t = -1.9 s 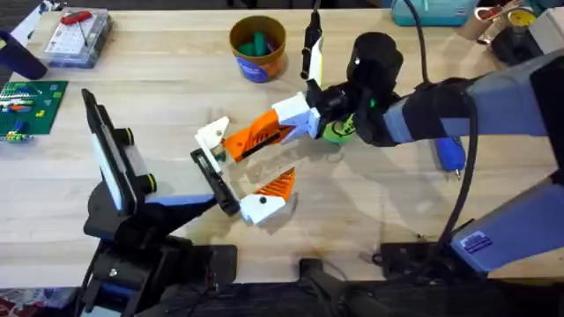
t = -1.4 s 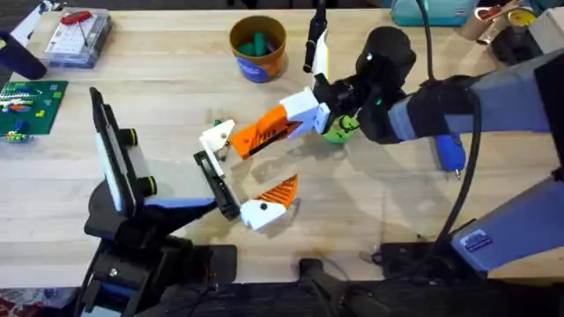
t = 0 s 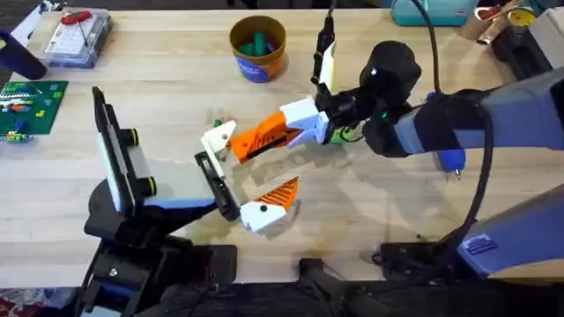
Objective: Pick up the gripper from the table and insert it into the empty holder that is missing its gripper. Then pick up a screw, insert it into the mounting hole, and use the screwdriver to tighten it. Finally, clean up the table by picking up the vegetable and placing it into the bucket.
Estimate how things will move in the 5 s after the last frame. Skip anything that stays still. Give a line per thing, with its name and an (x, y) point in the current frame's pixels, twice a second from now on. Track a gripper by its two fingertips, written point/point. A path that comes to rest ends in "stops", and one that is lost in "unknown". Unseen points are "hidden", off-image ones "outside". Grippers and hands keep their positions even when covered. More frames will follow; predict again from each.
orange ribbed gripper finger: (256, 144) (254, 142) (251, 142) (249, 141) (247, 140) (245, 138) (244, 136) (243, 136) (243, 137) (240, 139) (238, 139)
right gripper: (256, 135)/(262, 147) (254, 134)/(260, 146) (251, 132)/(256, 145) (248, 132)/(253, 145) (246, 131)/(252, 144) (244, 129)/(250, 143) (243, 125)/(250, 138) (242, 124)/(249, 137) (242, 126)/(248, 138) (235, 128)/(241, 141) (231, 129)/(237, 142)

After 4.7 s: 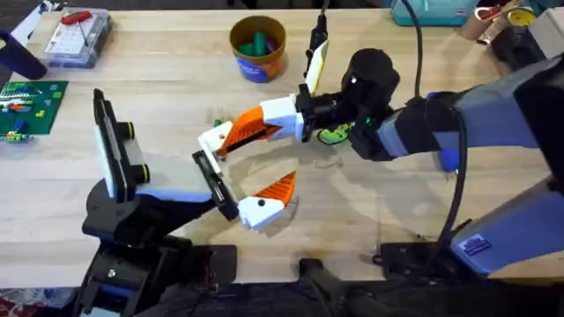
orange ribbed gripper finger: (239, 139) (238, 139) (238, 139) (244, 143) (246, 144) (247, 144) (250, 147) stops
left gripper: (267, 129)/(295, 171) (266, 129)/(295, 171) (266, 129)/(295, 171) (272, 135)/(299, 181) (274, 137)/(300, 184) (275, 138)/(300, 185) (278, 142)/(302, 193) (280, 145)/(303, 198) stops
right gripper: (232, 129)/(238, 142) (231, 129)/(237, 142) (231, 129)/(237, 142) (225, 122)/(238, 145) (233, 112)/(246, 138) (254, 116)/(263, 138) (260, 122)/(270, 142) (264, 126)/(272, 144) (270, 136)/(272, 155) (264, 139)/(268, 156) (264, 137)/(267, 152)

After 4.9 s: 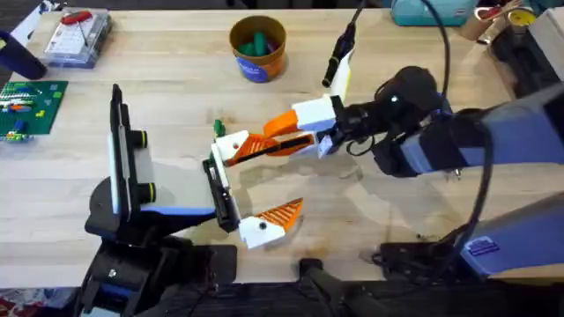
right gripper: (264, 137)/(267, 152) (263, 138)/(268, 150) (261, 140)/(266, 149) (259, 140)/(264, 148) (257, 138)/(261, 147) (257, 137)/(262, 146) (258, 137)/(263, 146) (258, 136)/(263, 146) (256, 136)/(261, 146) (254, 135)/(259, 145) (252, 132)/(260, 151)

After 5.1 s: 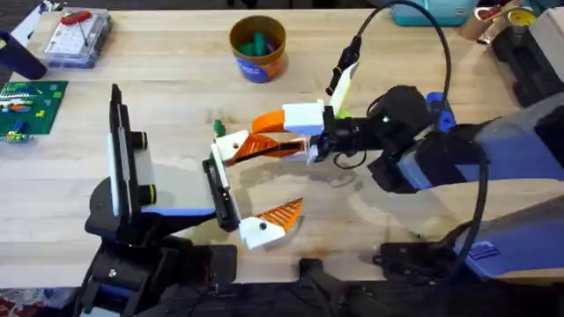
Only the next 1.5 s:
right gripper: (251, 131)/(261, 151) (288, 85)/(287, 109) (322, 84)/(339, 98) (356, 82)/(390, 87)

